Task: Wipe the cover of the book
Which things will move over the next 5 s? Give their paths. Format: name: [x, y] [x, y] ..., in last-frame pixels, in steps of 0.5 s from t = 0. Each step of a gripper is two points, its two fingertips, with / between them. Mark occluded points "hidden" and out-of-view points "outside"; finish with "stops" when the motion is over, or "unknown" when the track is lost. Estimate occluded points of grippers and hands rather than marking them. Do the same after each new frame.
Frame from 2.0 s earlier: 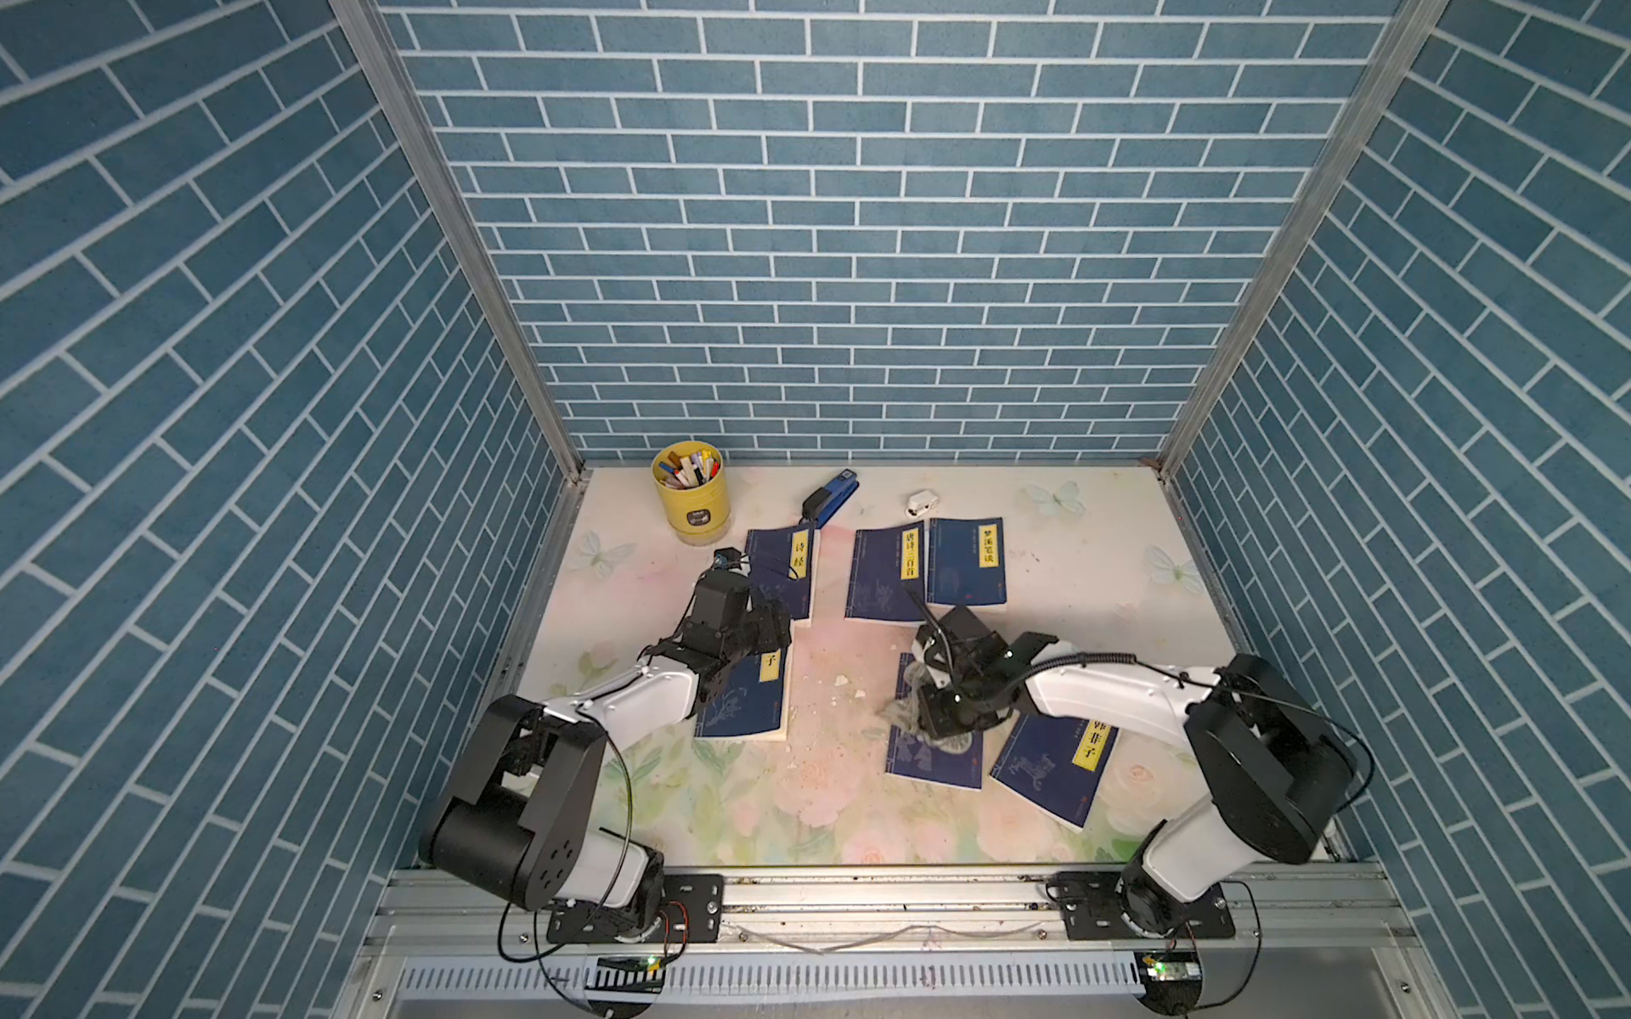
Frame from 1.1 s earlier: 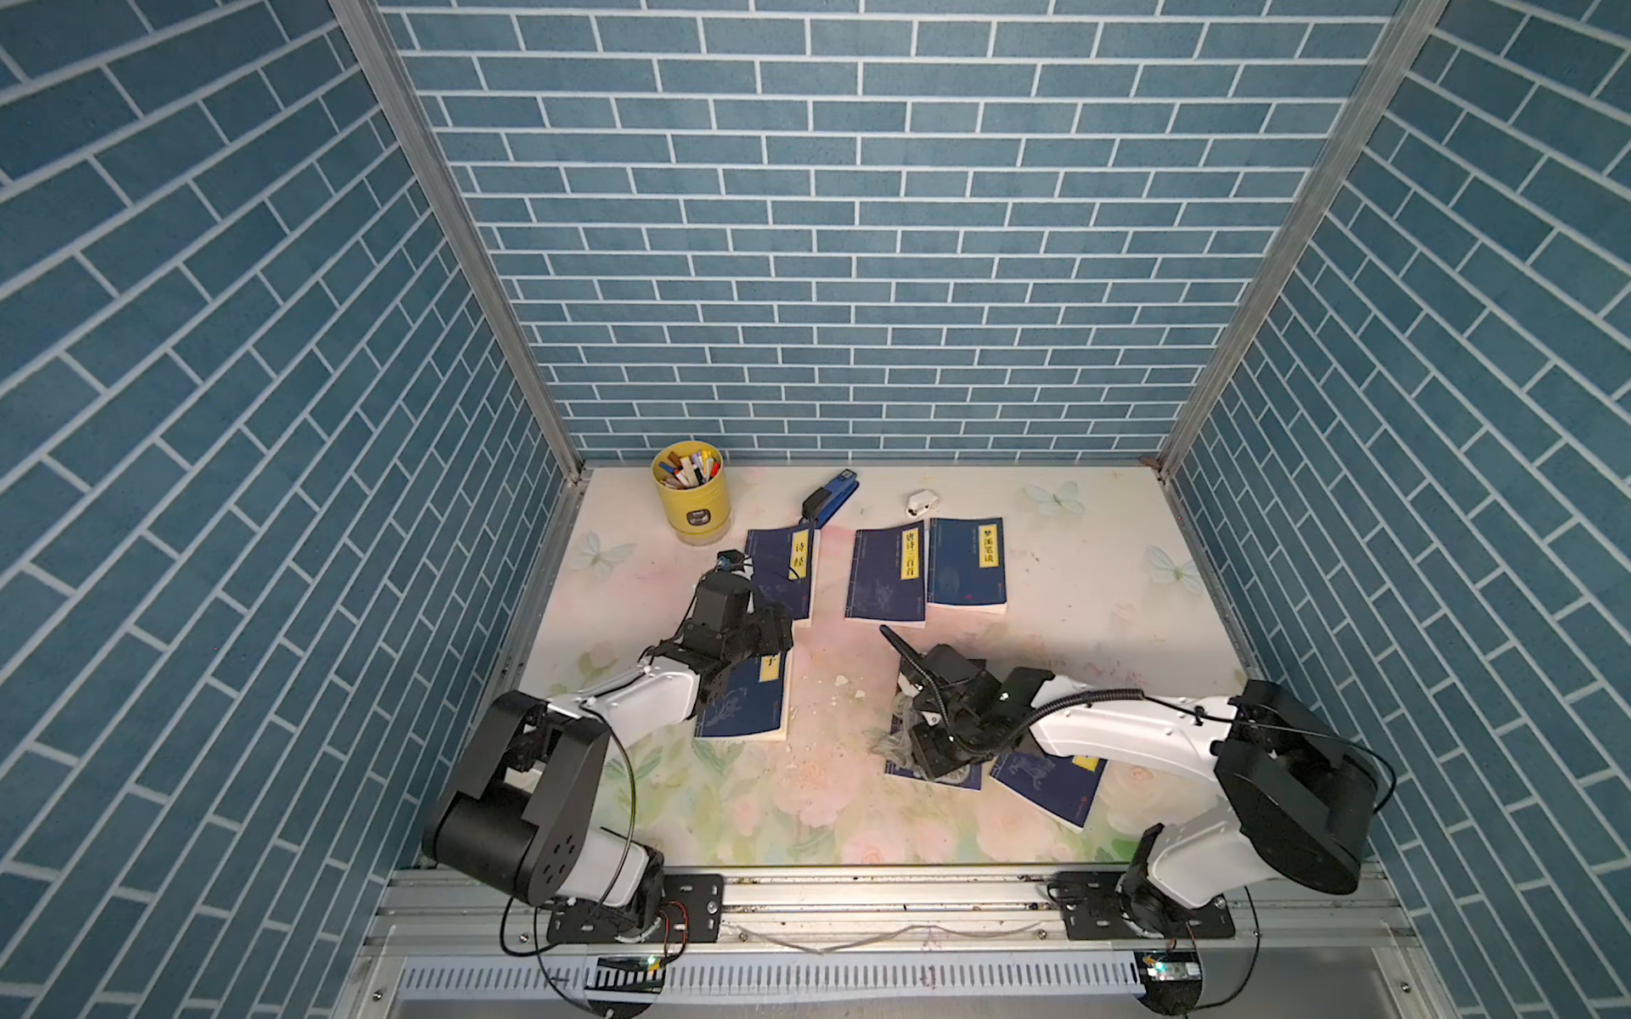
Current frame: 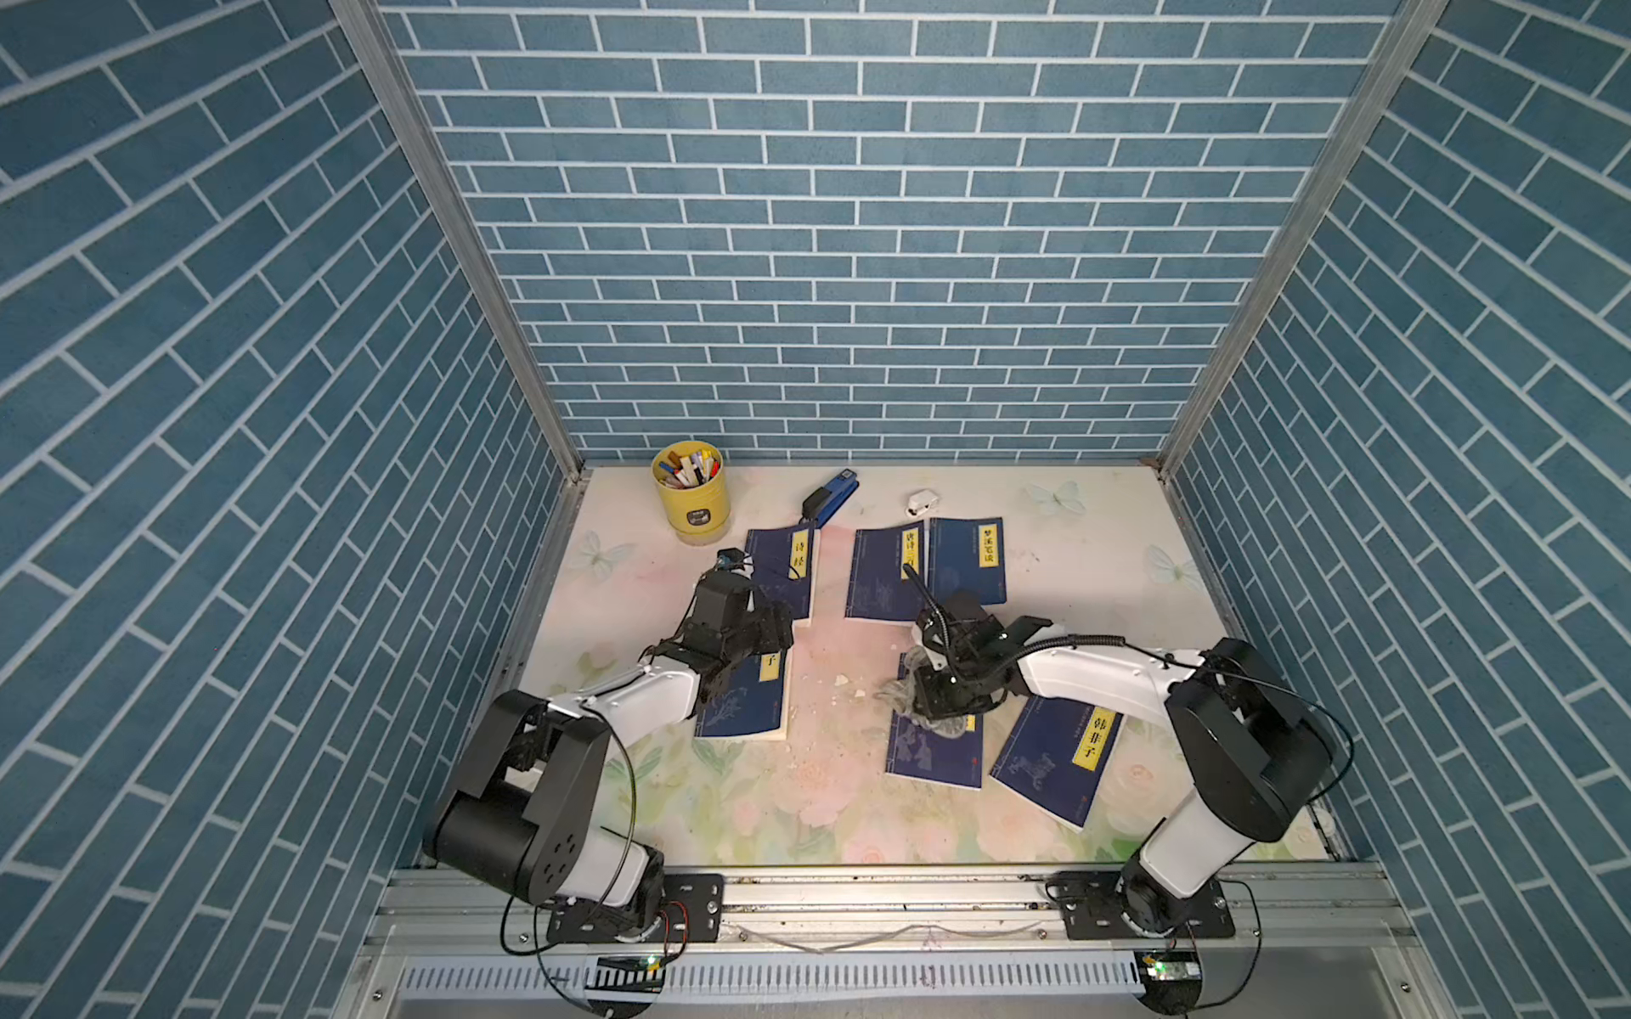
gray striped cloth: [922, 701] [932, 687] [964, 710] [1003, 704] [1044, 674] [1061, 673] stops
robot's left gripper: [747, 616]/[791, 611] [748, 615]/[791, 610] [761, 610]/[804, 605] [782, 613]/[824, 611] [796, 621]/[838, 621] [813, 633]/[855, 635] [830, 641]/[872, 647] [848, 671]/[890, 678] [868, 703]/[907, 710] [888, 718]/[913, 720] [887, 687]/[901, 685]
robot's right gripper: [918, 709]/[926, 708] [921, 697]/[928, 696] [953, 756]/[961, 755] [982, 697]/[990, 698] [1036, 658]/[1047, 660] [1038, 663]/[1074, 667] [1031, 649]/[1074, 651] [975, 692]/[1004, 690] [968, 725]/[981, 725] [966, 722]/[975, 722] [961, 713]/[969, 714]

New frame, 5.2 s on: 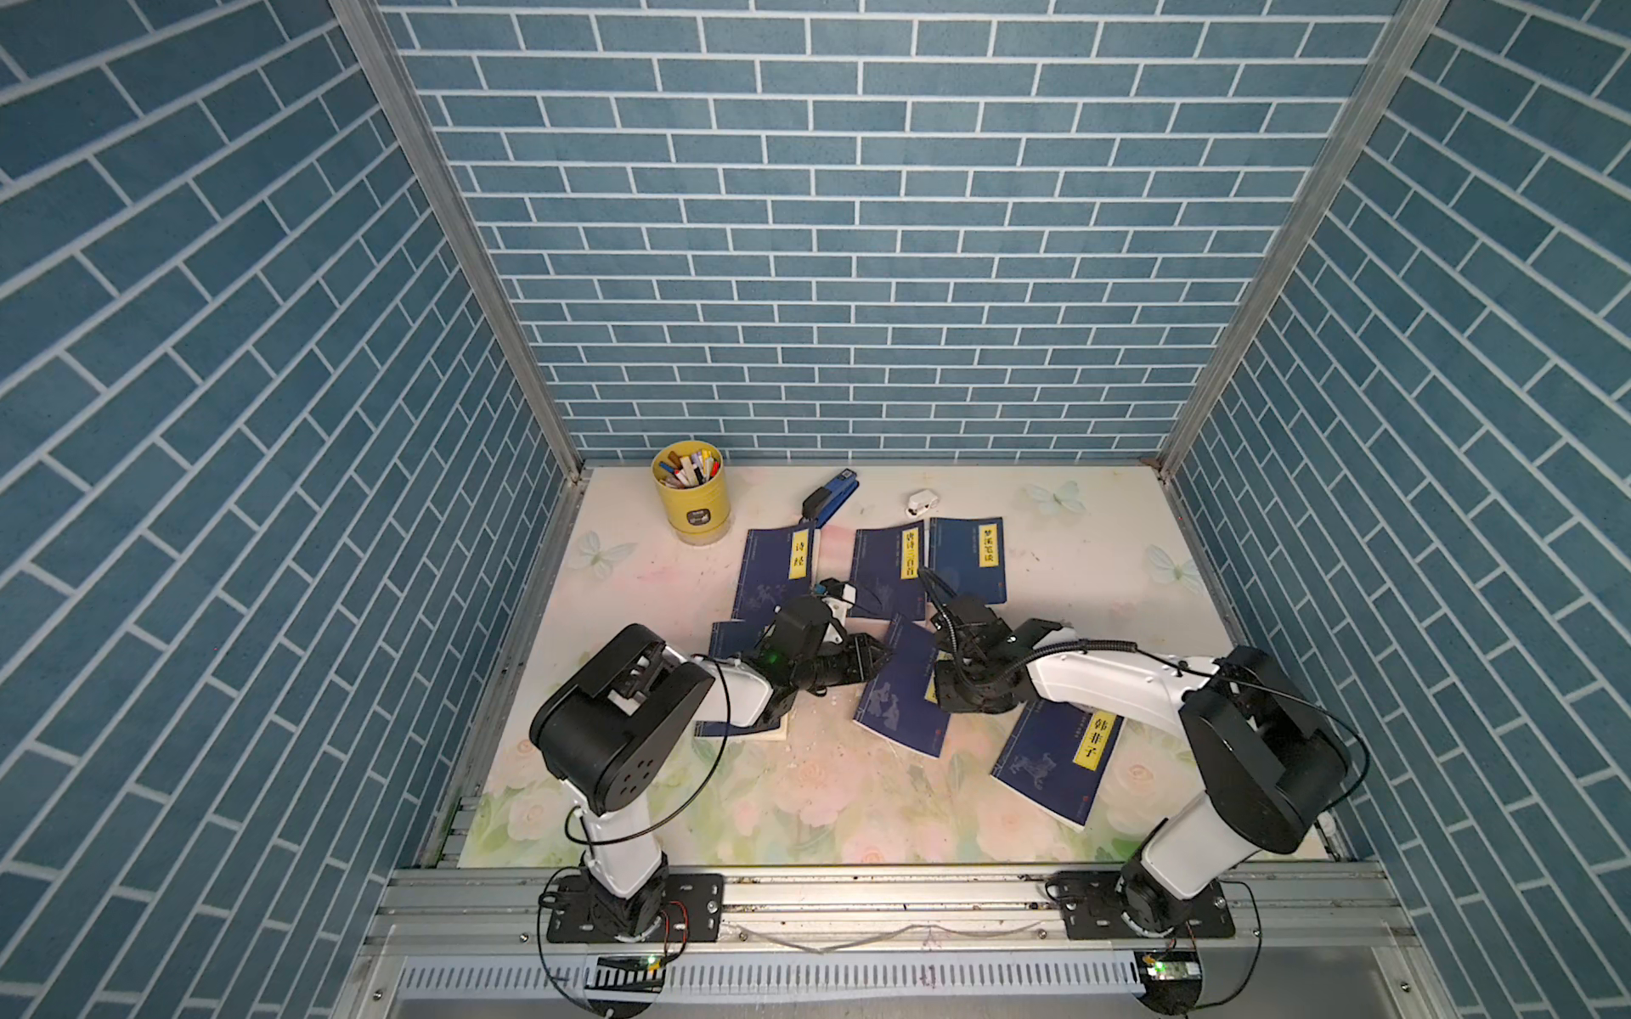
blue book with long yellow label: [907, 685] [897, 678] [897, 680] [897, 675] [867, 654] [822, 634] [769, 643] [749, 667] stops
robot's left gripper: [879, 655]/[893, 653] [850, 650]/[884, 649] [862, 659]/[892, 660] [872, 657]/[882, 657] [878, 654]/[881, 653] [798, 616]/[802, 616] [730, 613]/[734, 611] [724, 653]/[729, 651] [723, 664]/[727, 661] [717, 670]/[726, 666] [703, 674]/[724, 666]
robot's right gripper: [944, 698]/[954, 698] [931, 677]/[953, 676] [930, 681]/[941, 681] [930, 680]/[941, 681] [926, 677]/[943, 678] [924, 629]/[955, 628] [913, 625]/[944, 623] stops

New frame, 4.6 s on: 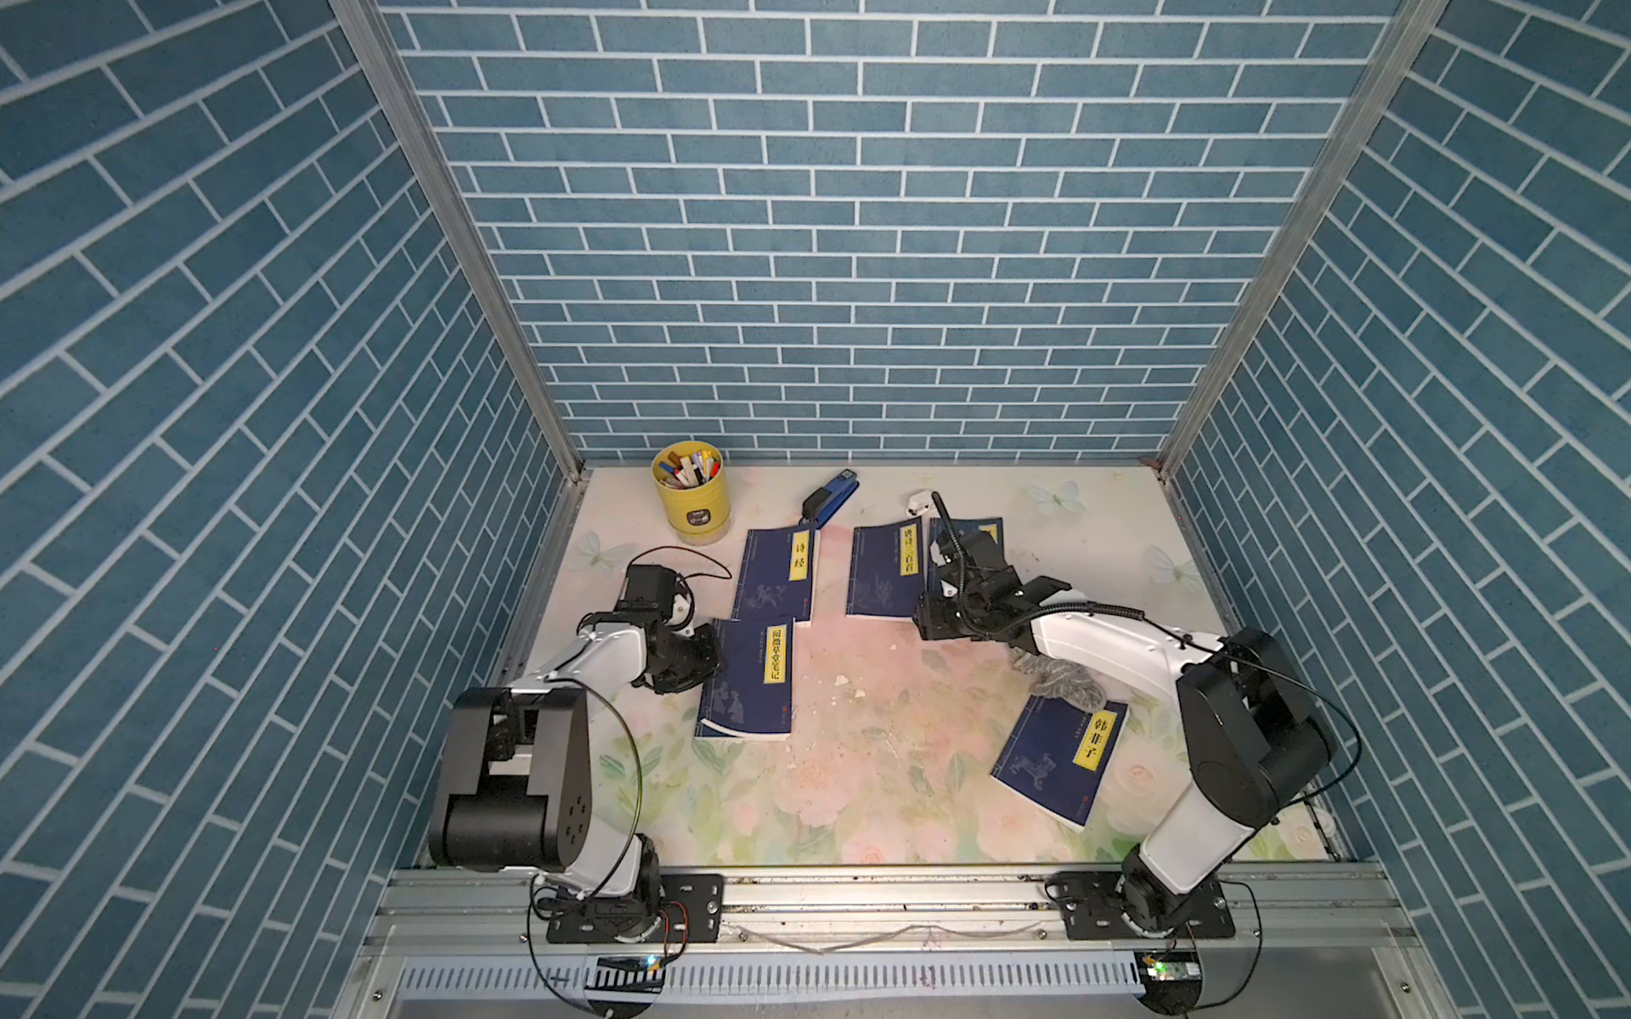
gray striped cloth: [1058, 673] [1058, 673] [1058, 673] [1058, 673] [1058, 673] [1056, 672] [1038, 660] [994, 639] [953, 629] [933, 622] [930, 622]
blue book with three-character label: [1058, 752] [1058, 752] [1058, 752] [1058, 752] [1058, 752] [1056, 752] [1035, 745] [984, 723] [934, 701] [904, 696] [897, 695]
robot's left gripper: [715, 671]/[726, 666] [700, 675]/[723, 666] [688, 649]/[722, 636] [796, 611]/[834, 609] [866, 625]/[899, 628] [876, 619]/[908, 624] [879, 637]/[910, 643] [887, 665]/[915, 672] [882, 676]/[907, 682] [858, 680]/[882, 683] [840, 675]/[877, 682]
robot's right gripper: [915, 615]/[946, 613] [915, 616]/[946, 613] [920, 620]/[952, 617] [1007, 662]/[1047, 663] [1076, 747]/[1125, 763] [1069, 766]/[1114, 786] [1045, 758]/[1081, 773] [991, 734]/[1024, 743] [939, 711]/[968, 715] [914, 708]/[942, 709] [912, 682]/[951, 679]

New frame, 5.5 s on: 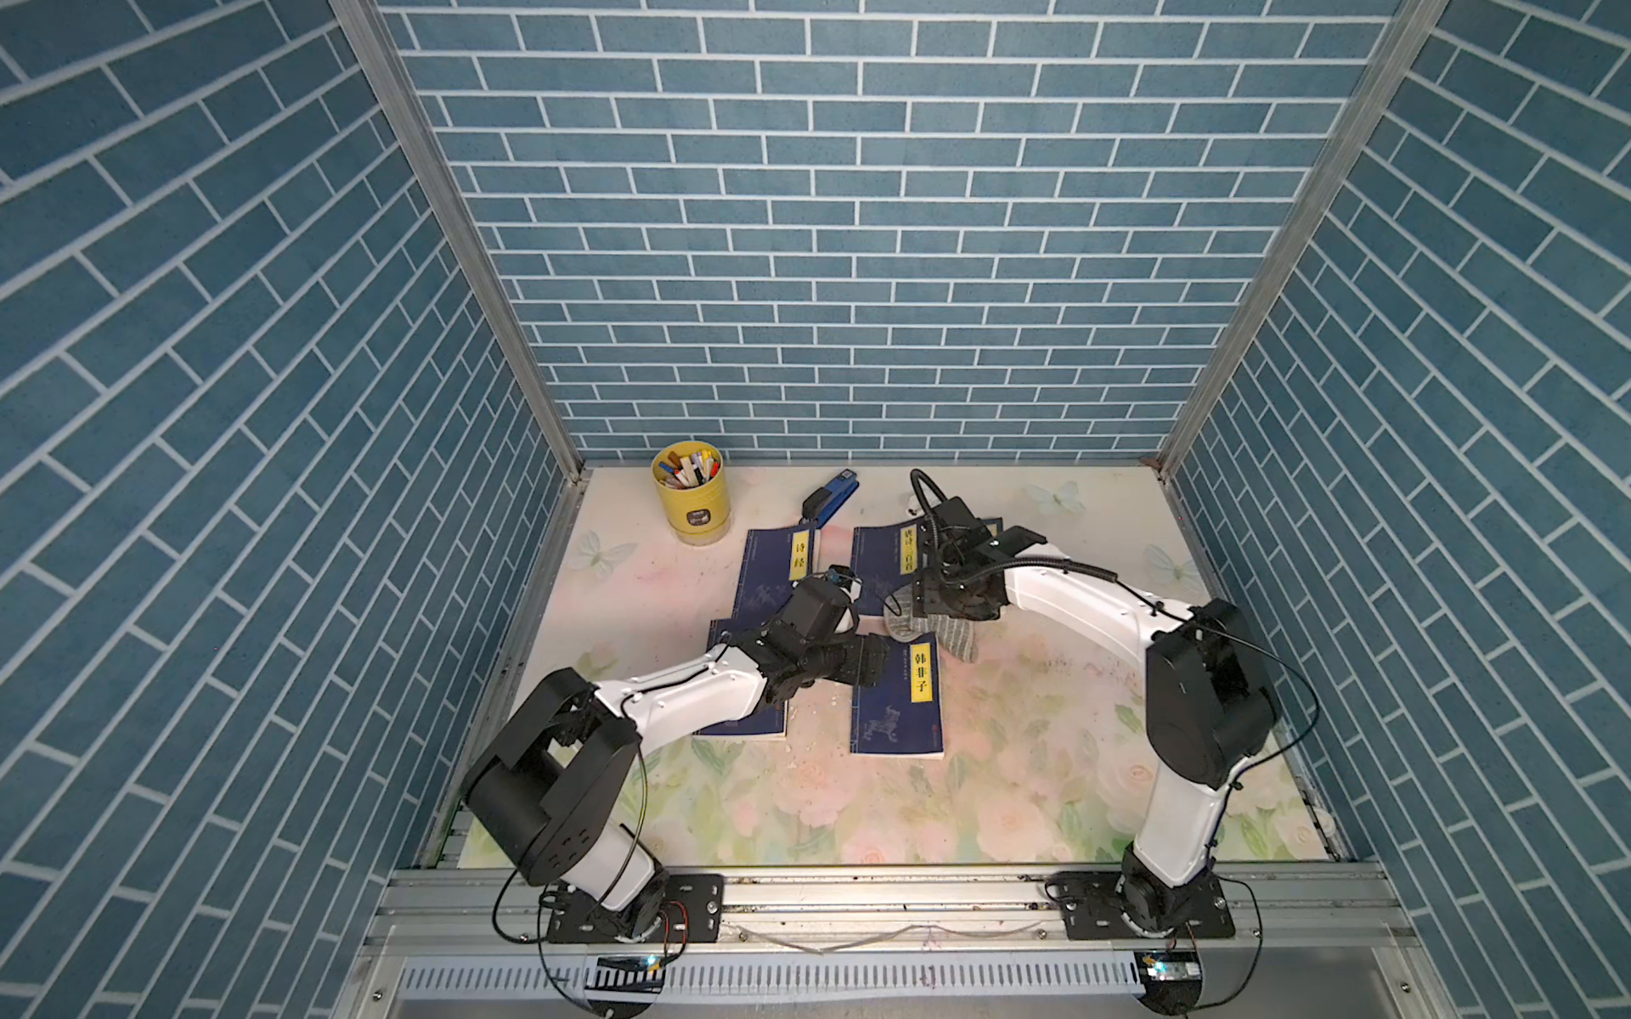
gray striped cloth: [930, 622] [930, 622] [935, 624] [949, 626] [945, 618] [900, 616] [920, 657] [917, 708] [926, 681] [926, 661] [922, 658]
robot's left gripper: [836, 642]/[886, 652] [825, 639]/[874, 649] [824, 640]/[873, 649] [824, 642]/[873, 652] [818, 641]/[866, 649] [809, 630]/[857, 636] [800, 625]/[849, 630] [788, 619]/[837, 621] [781, 613]/[831, 614] stops
robot's right gripper: [919, 603]/[965, 606] [907, 604]/[953, 607] [912, 615]/[952, 615] [933, 618]/[940, 618] [943, 590]/[947, 589] [891, 614]/[895, 614] [908, 656]/[911, 656] [905, 712]/[908, 711] [920, 658]/[924, 658] [904, 707]/[908, 706] [912, 733]/[916, 732]

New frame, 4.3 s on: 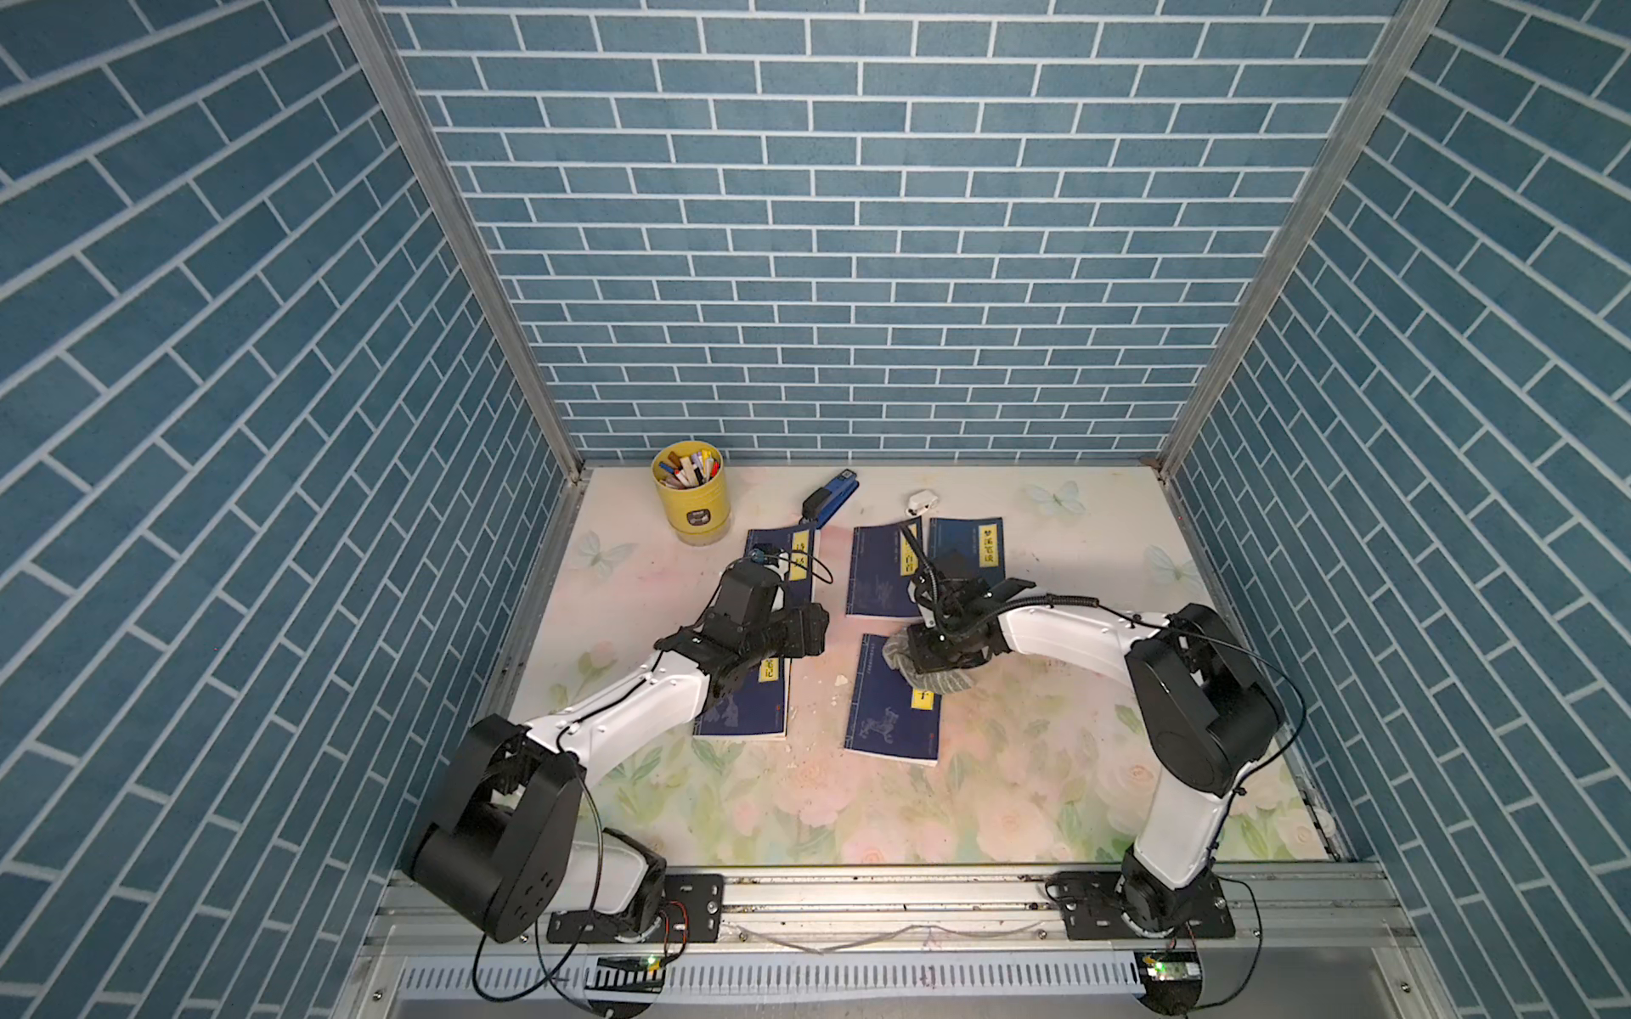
gray striped cloth: [928, 662] [923, 659] [919, 656] [899, 691] [891, 672] [885, 662] [873, 706] [864, 726] [861, 726] [872, 645] [872, 690]
robot's left gripper: [775, 617]/[825, 617] [772, 613]/[822, 612] [768, 611]/[819, 609] [765, 613]/[815, 611] [760, 612]/[810, 609] [752, 610]/[803, 606] [745, 607]/[796, 601] [737, 609]/[788, 602] stops
robot's right gripper: [915, 665]/[919, 664] [913, 737]/[917, 736] [910, 679]/[913, 678] [880, 681]/[883, 680] [881, 690]/[884, 689] [872, 647]/[876, 647] [857, 729]/[860, 728] [852, 734]/[855, 733] [848, 730]/[851, 728] [858, 647]/[861, 647] [854, 697]/[858, 696]

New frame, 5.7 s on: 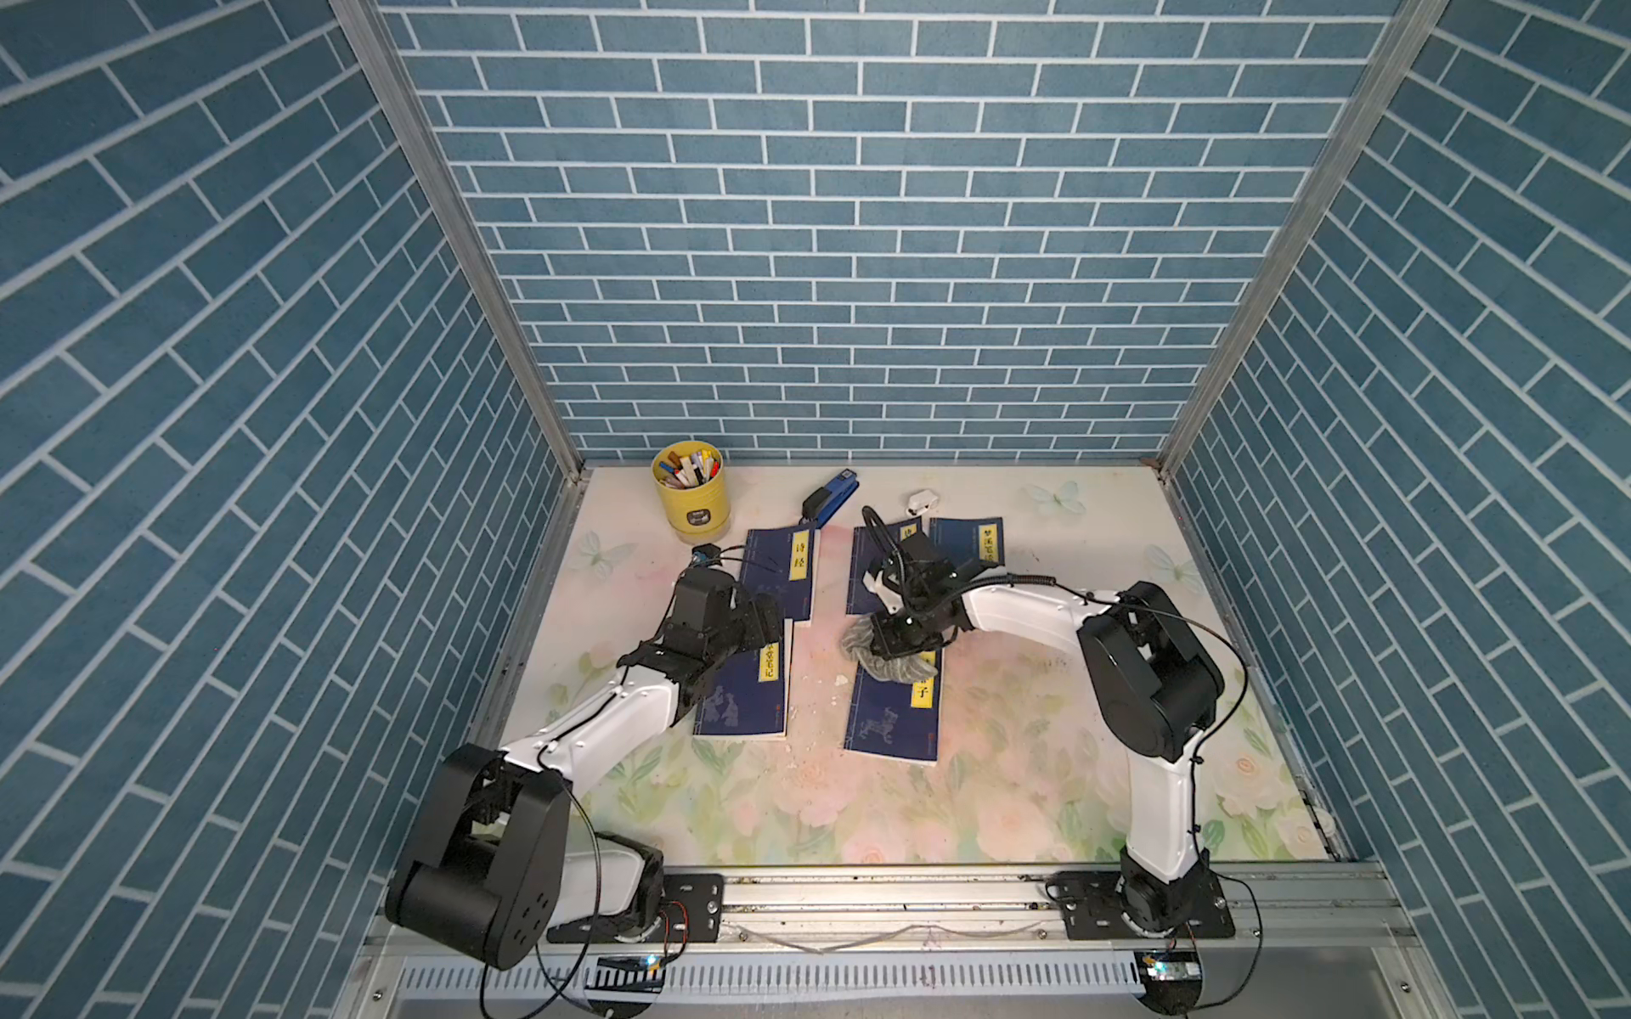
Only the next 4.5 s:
gray striped cloth: [887, 650] [897, 691] [907, 701] [920, 652] [912, 729] [928, 667] [891, 655] [909, 654] [963, 662] [1002, 673]
robot's left gripper: [726, 614]/[776, 603] [726, 614]/[776, 603] [733, 612]/[782, 602] [734, 612]/[784, 601] [739, 609]/[788, 599] [738, 602]/[787, 592] [736, 605]/[785, 595] [735, 605]/[784, 595] [751, 616]/[798, 610] [789, 634]/[836, 636]
robot's right gripper: [872, 653]/[876, 652] [876, 679]/[879, 678] [896, 703]/[899, 702] [904, 655]/[908, 654] [900, 734]/[904, 732] [914, 665]/[918, 664] [880, 642]/[884, 641] [889, 692]/[894, 690] [991, 687]/[998, 686] [999, 649]/[1037, 647]

